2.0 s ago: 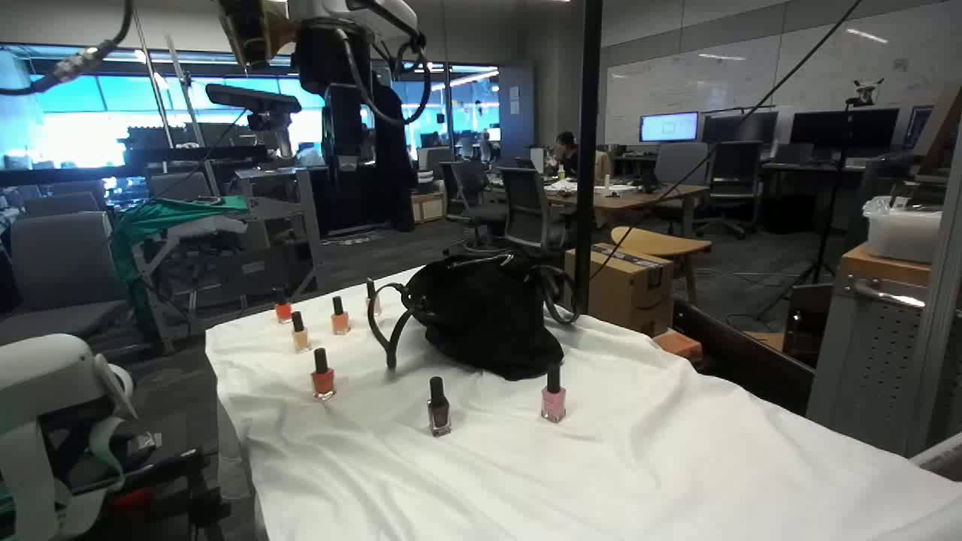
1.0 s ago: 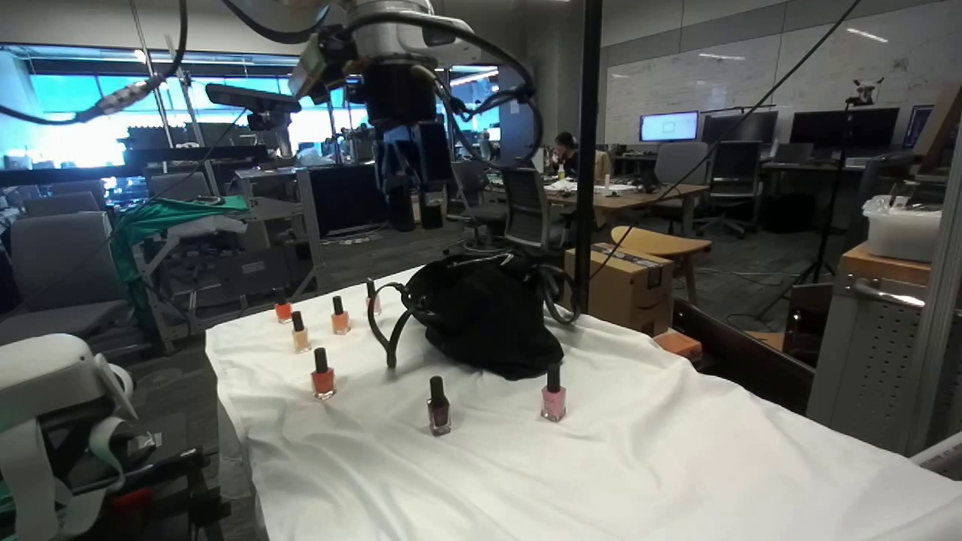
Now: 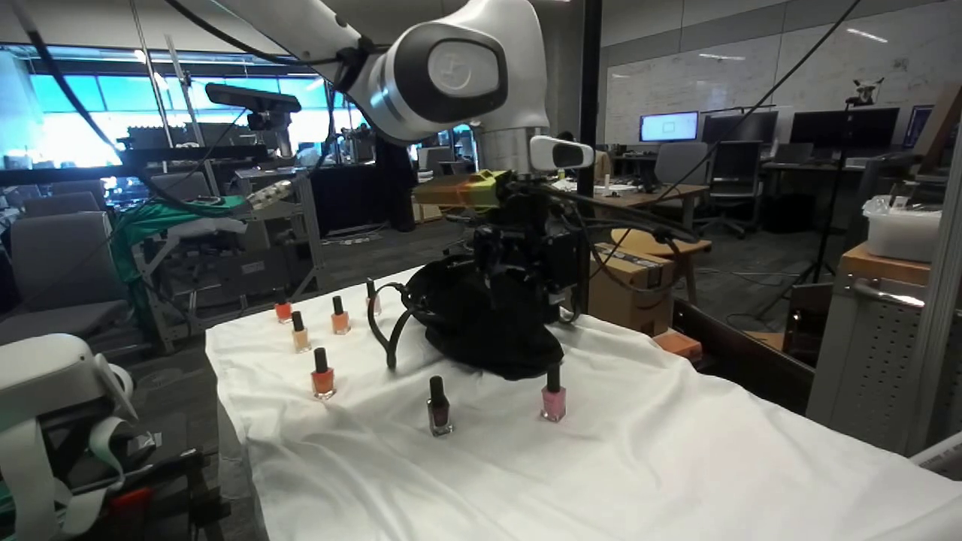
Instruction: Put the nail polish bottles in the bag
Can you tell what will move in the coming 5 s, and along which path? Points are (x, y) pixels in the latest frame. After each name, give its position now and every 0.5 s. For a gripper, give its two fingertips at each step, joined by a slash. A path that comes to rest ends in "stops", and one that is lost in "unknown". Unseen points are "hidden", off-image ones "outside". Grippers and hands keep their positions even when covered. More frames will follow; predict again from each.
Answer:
pink nail polish bottle: (553, 395) (553, 395) (553, 395) (553, 395) (553, 395) (553, 395) (553, 395) (553, 395) (558, 389) (565, 357) (544, 286)
gripper: (552, 321)/(502, 308) (583, 358)/(527, 341) (579, 371)/(522, 353) (575, 389)/(518, 368) (575, 406)/(518, 384) (577, 416)/(521, 393) (578, 418)/(521, 395) (566, 420)/(528, 404) (570, 411)/(544, 402) (578, 384)/(553, 377) (563, 298)/(540, 295)

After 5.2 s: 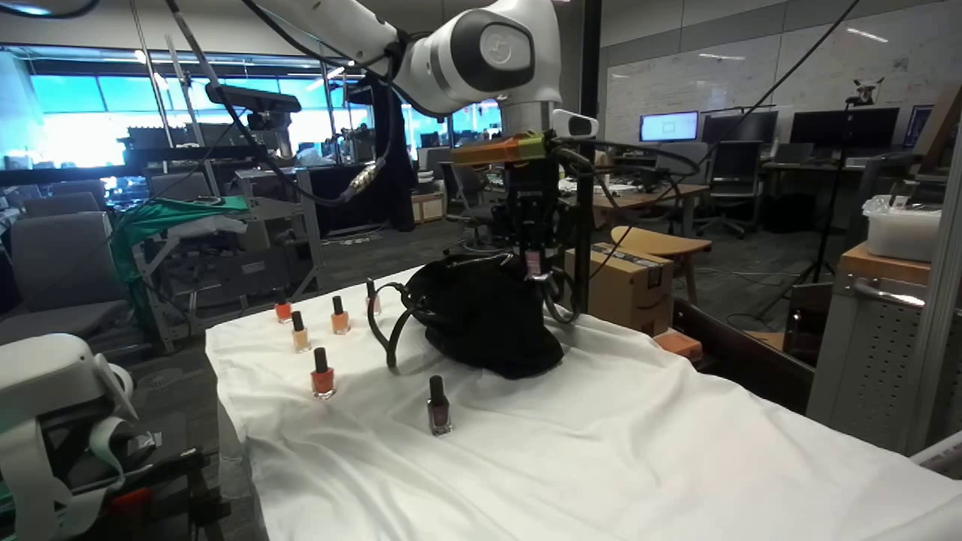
pink nail polish bottle: (535, 257) (484, 249) (458, 258) (461, 267) hidden hidden hidden hidden hidden hidden hidden
gripper: (550, 274)/(528, 272) (493, 262)/(476, 261) (465, 270)/(451, 269) (473, 279)/(460, 278) (490, 281)/(473, 280) (488, 266)/(462, 264) (460, 253)/(438, 251) (427, 267)/(415, 260) (411, 304)/(409, 289) (405, 332)/(406, 311) (399, 339)/(404, 316)

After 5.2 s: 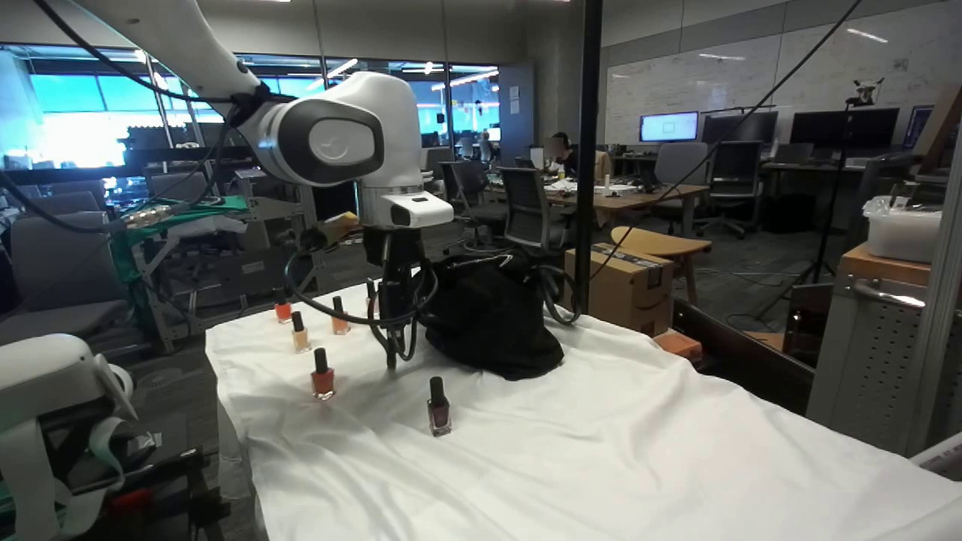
gripper: (399, 350)/(404, 324) (415, 373)/(417, 345) (426, 395)/(420, 364) (426, 419)/(415, 385) (425, 432)/(411, 396) (431, 434)/(415, 398) (443, 423)/(426, 388) (448, 430)/(430, 395) (453, 434)/(434, 398) (450, 435)/(433, 403) (445, 435)/(430, 407)

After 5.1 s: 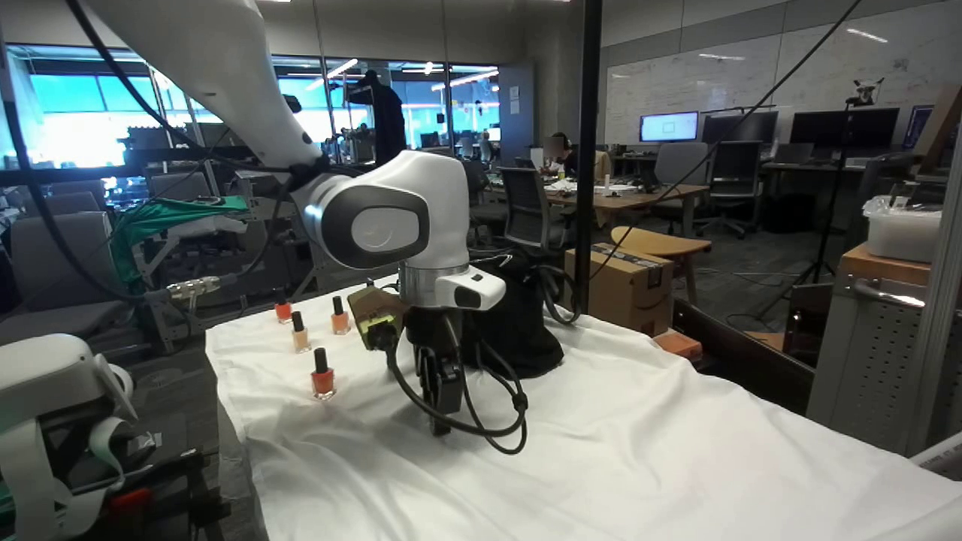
dark purple nail polish bottle: (439, 409) (441, 405) (443, 367) (437, 305) (435, 269) (448, 262) (469, 266) hidden hidden hidden hidden
gripper: (444, 432)/(431, 409) (443, 426)/(434, 411) (446, 393)/(436, 381) (442, 315)/(434, 309) (431, 273)/(423, 271) (449, 265)/(441, 264) (480, 269)/(469, 269) (488, 264)/(470, 264) (455, 256)/(439, 256) (395, 265)/(386, 262) (336, 302)/(333, 293)

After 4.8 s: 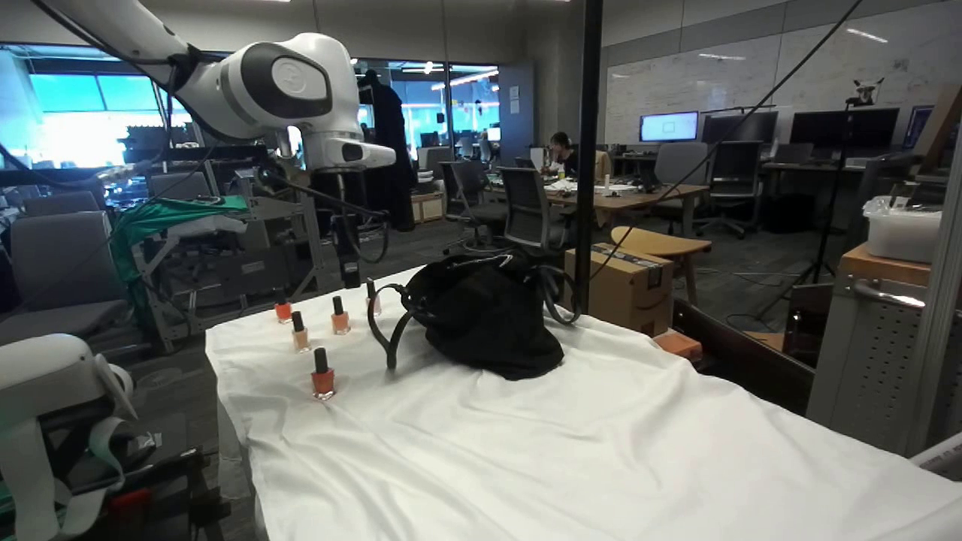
gripper: (357, 285)/(352, 279) (317, 325)/(317, 313) (313, 354)/(304, 340) (334, 370)/(311, 357) (346, 381)/(313, 369) stops

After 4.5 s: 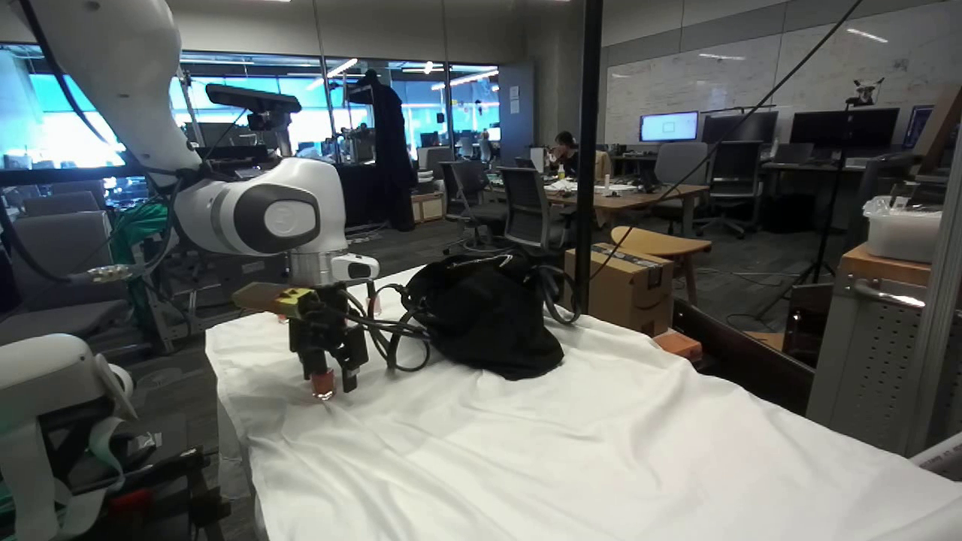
orange-red nail polish bottle: (322, 376) (322, 376) (322, 376) (322, 376) (324, 376) (330, 372) (345, 346) (380, 290) (427, 262) (465, 263) hidden
gripper: (350, 388)/(313, 378) (352, 383)/(315, 373) (350, 384)/(312, 374) (348, 385)/(311, 376) (344, 389)/(315, 382) (338, 391)/(322, 387) (353, 361)/(337, 358) (387, 296)/(375, 295) (439, 267)/(430, 266) (474, 274)/(467, 274) (492, 279)/(486, 278)

